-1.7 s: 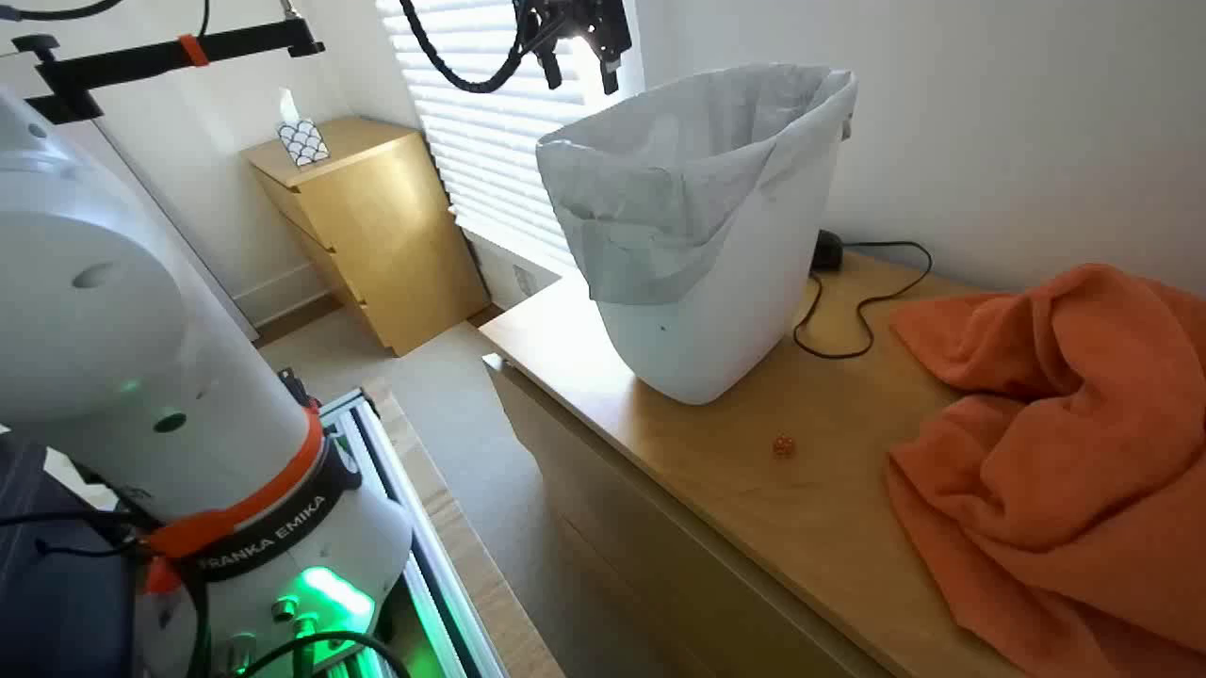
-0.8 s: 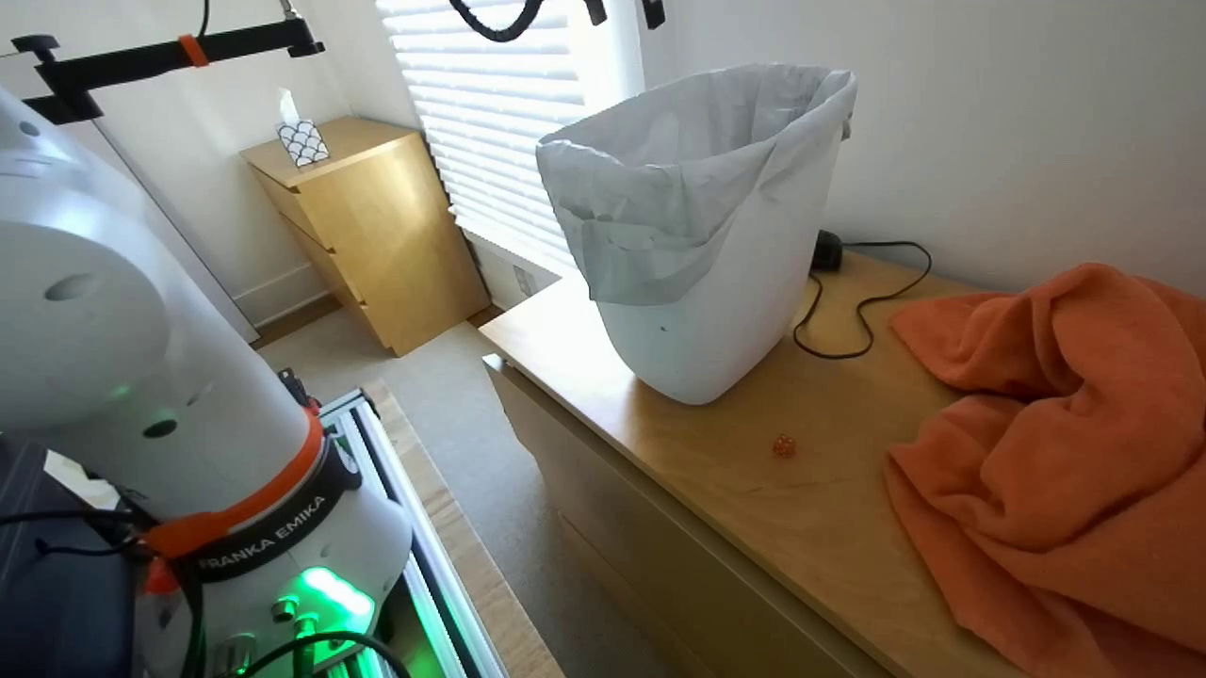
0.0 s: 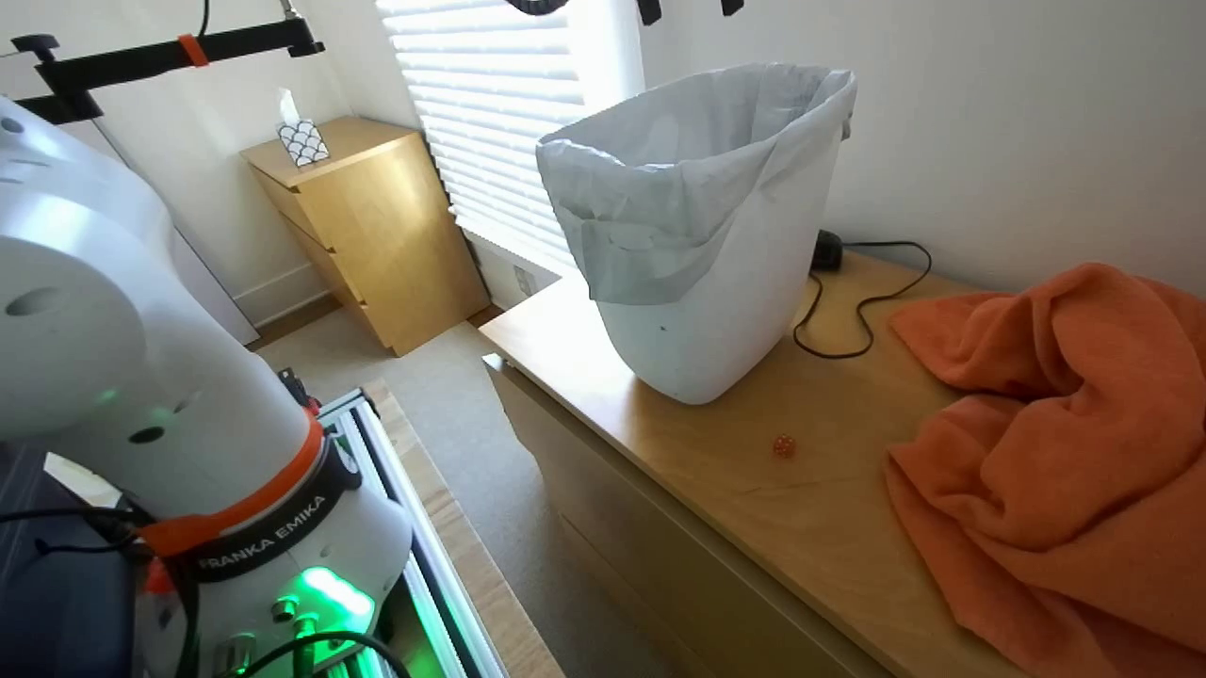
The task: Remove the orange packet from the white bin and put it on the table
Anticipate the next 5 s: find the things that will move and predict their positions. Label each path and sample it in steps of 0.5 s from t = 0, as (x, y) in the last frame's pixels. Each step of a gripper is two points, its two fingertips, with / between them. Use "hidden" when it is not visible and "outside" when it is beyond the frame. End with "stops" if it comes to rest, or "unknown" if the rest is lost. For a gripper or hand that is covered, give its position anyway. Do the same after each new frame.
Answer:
gripper: (733, 10)/(657, 21) (739, 26)/(659, 37) (734, 95)/(655, 95) (725, 166)/(648, 154) (731, 188)/(654, 176) (729, 193)/(653, 180) (728, 211)/(654, 199) (728, 221)/(681, 214) (706, 224)/(702, 223) (709, 210)/(709, 209) (719, 143)/(718, 143)

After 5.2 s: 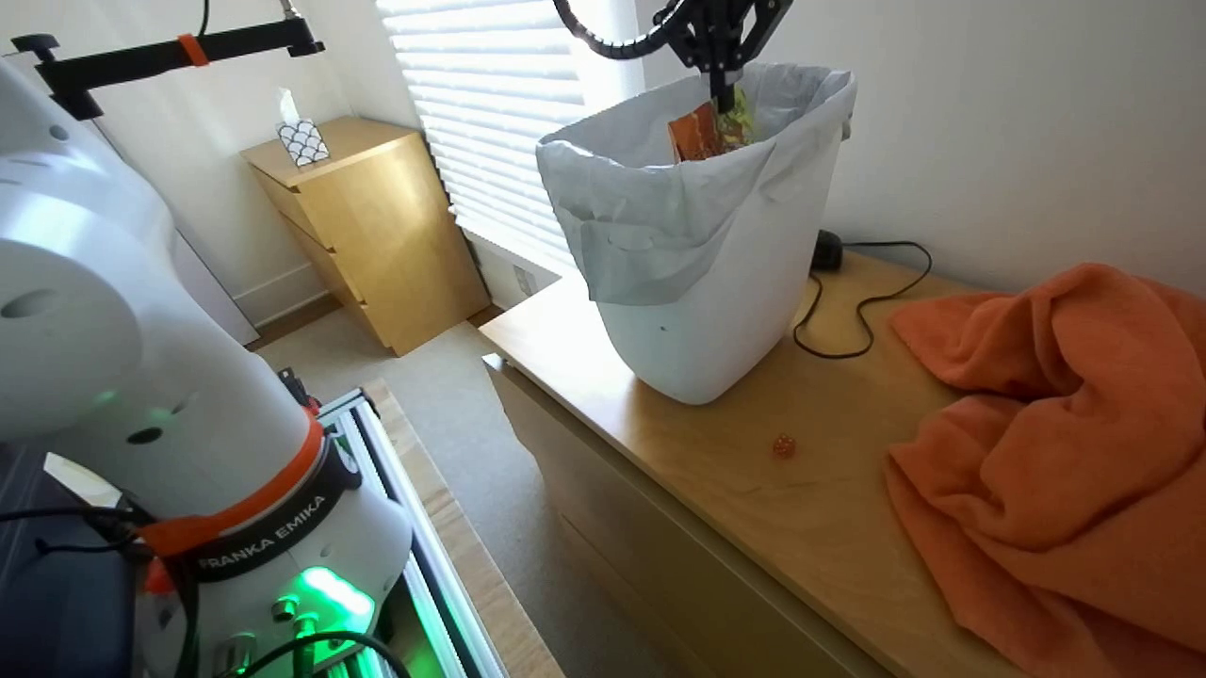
orange Cheetos packet: (720, 154) (714, 138) (711, 120) (726, 83) (774, 16) (841, 9) (870, 47) (852, 137) (825, 203) (804, 269) (784, 336)
gripper: (725, 109)/(725, 109) (726, 64)/(725, 64) (706, 85)/(705, 85) (718, 35)/(717, 35) outside outside outside (861, 58)/(860, 58) (831, 128)/(830, 128) (841, 148)/(819, 145) (891, 133)/(803, 125)

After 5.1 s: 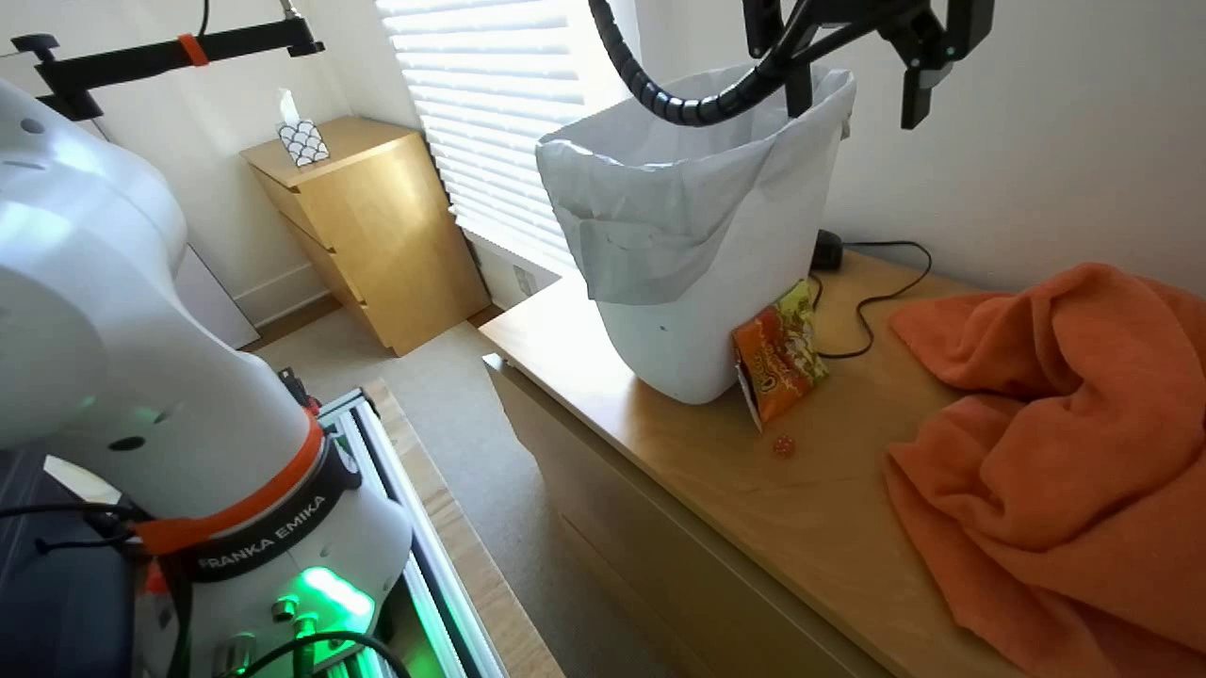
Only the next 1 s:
gripper: (913, 120)/(805, 113) (971, 45)/(835, 56) outside

